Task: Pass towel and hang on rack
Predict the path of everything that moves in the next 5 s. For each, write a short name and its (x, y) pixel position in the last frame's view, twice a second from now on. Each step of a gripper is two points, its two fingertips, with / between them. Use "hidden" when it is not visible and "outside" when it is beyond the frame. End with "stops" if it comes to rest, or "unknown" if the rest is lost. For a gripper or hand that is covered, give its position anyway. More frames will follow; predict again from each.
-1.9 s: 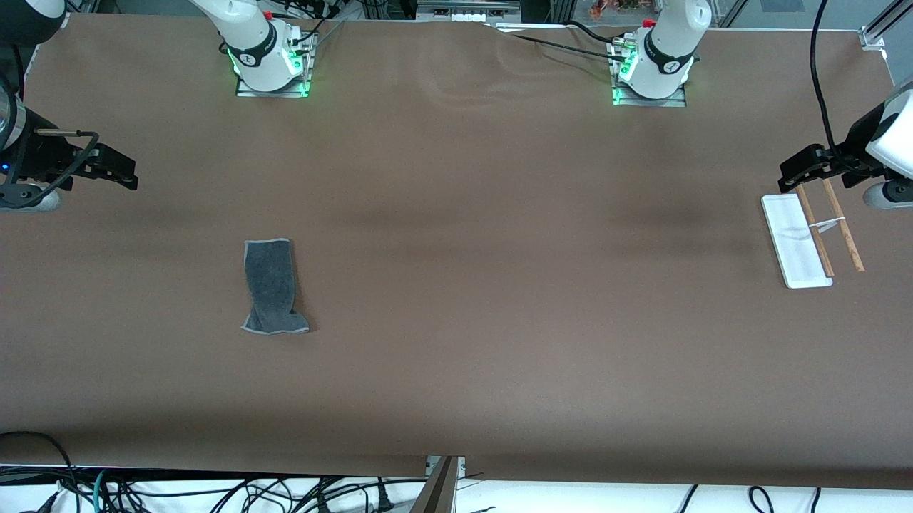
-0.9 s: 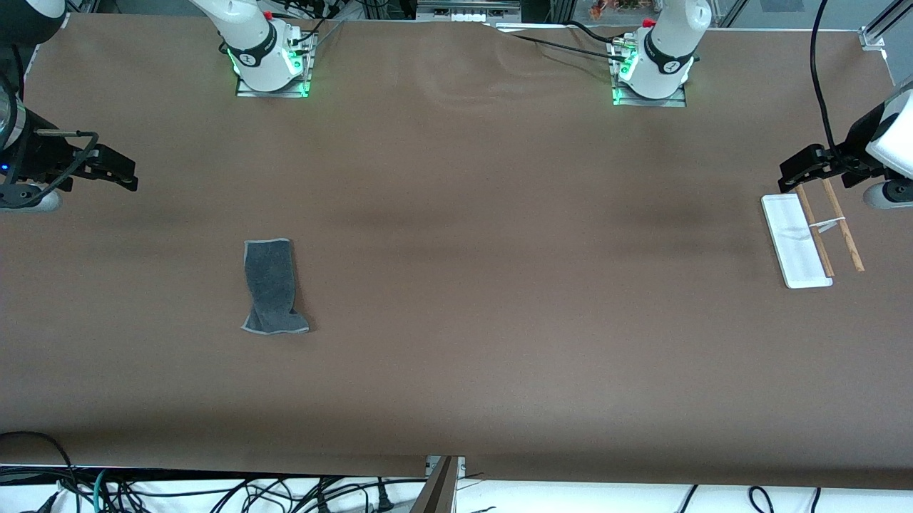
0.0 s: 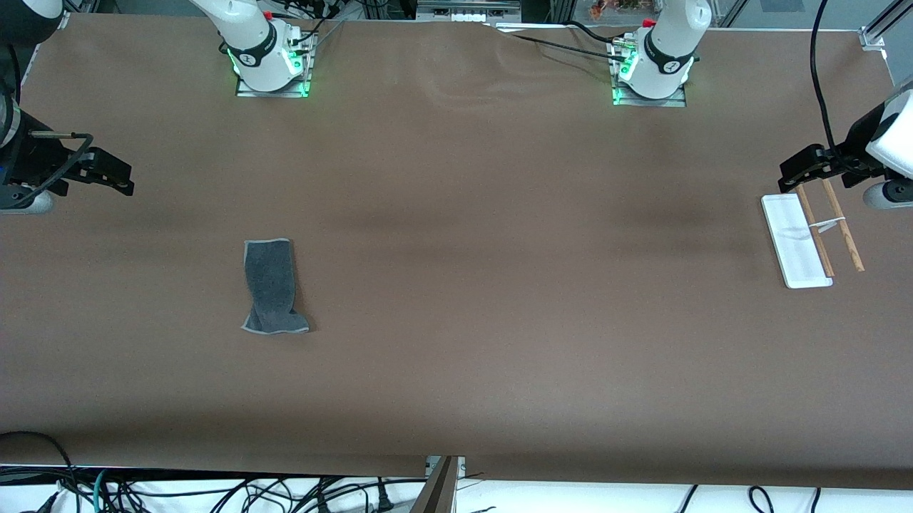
robot's right gripper: (68, 190)/(128, 190) (68, 190)/(128, 190) (68, 190)/(128, 190) (70, 211)/(130, 211) (109, 264)/(163, 263) (175, 318)/(220, 315) (212, 333)/(253, 330) (229, 331)/(267, 328) (241, 329)/(265, 328) (250, 333)/(252, 333) (247, 322)/(248, 322)

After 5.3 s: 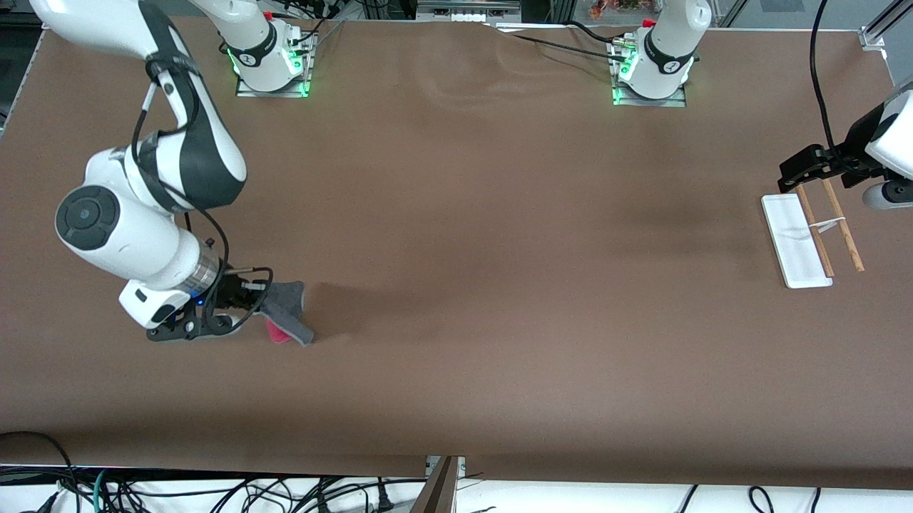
grey and pink towel: (284, 312) (351, 279) (430, 244) (486, 211) (518, 195) (541, 192) (538, 200) (538, 200) (538, 201) (539, 208) (547, 216)
robot's left gripper: (783, 186)/(841, 182) (783, 187)/(841, 182) (774, 192)/(826, 188) (735, 219)/(783, 216) (675, 223)/(708, 243) (595, 206)/(611, 243) (574, 185)/(584, 226) (554, 180)/(564, 223) (552, 192)/(558, 219) (554, 205)/(555, 206) (564, 209)/(564, 210)
robot's right gripper: (253, 308)/(254, 307) (320, 271)/(321, 271) (412, 226)/(413, 226) (493, 190)/(494, 189) (534, 169)/(536, 168) (548, 172)/(549, 171) (549, 175)/(551, 174) (551, 175)/(553, 174) (551, 175)/(552, 175) (550, 177)/(551, 176) (539, 182)/(559, 173)

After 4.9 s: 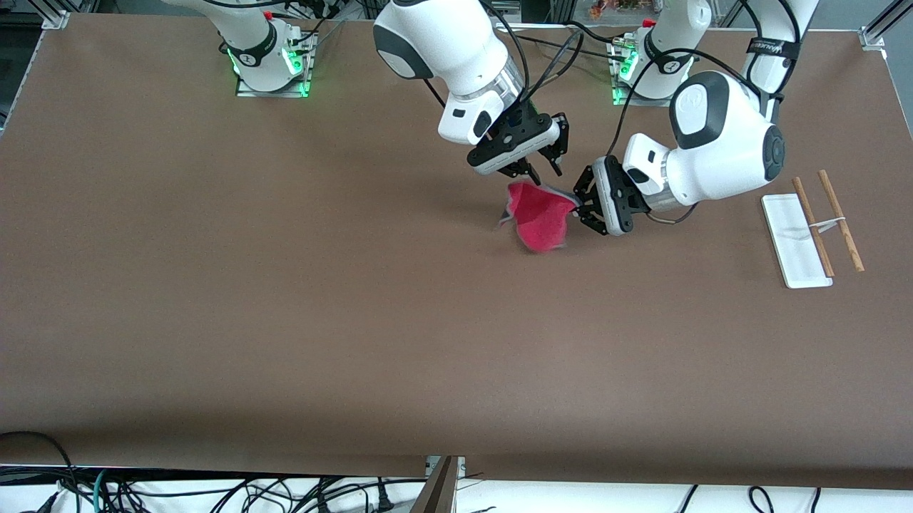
grey and pink towel: (539, 215) (617, 225) (695, 235) (772, 245) (809, 232) (829, 224) (821, 223) (811, 222) stops
robot's left gripper: (562, 208)/(563, 210) (601, 216)/(601, 217) (702, 232)/(703, 234) (807, 228)/(807, 229) (859, 211)/(860, 212) (873, 200)/(873, 201) (882, 201)/(883, 202) (881, 187)/(891, 209) outside outside outside
robot's right gripper: (541, 182)/(558, 174) (502, 201)/(552, 179) (405, 253)/(456, 238) (283, 296)/(336, 289) (129, 288)/(187, 292) (34, 240)/(96, 244) (40, 205)/(98, 208) (53, 199)/(111, 200) stops

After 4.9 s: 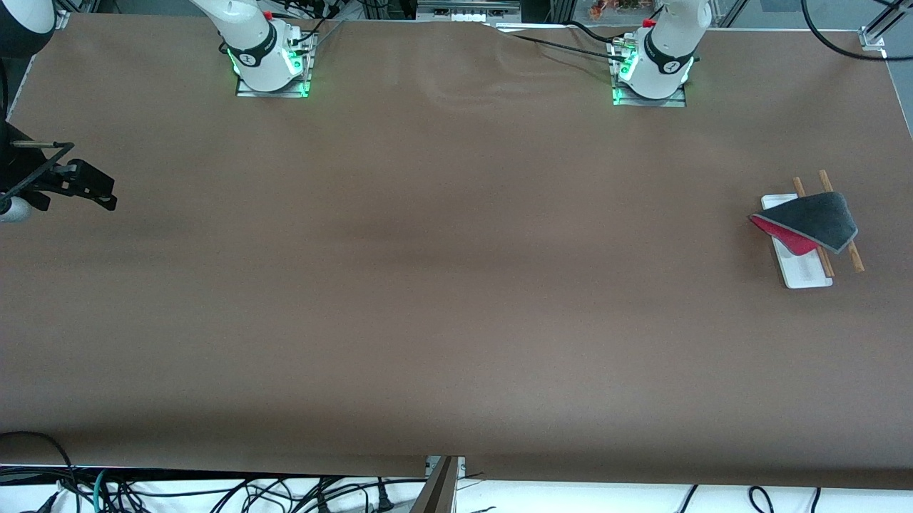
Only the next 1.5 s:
robot's left gripper: outside (878, 202)/outside (813, 175)/(864, 188) (778, 174)/(829, 179)

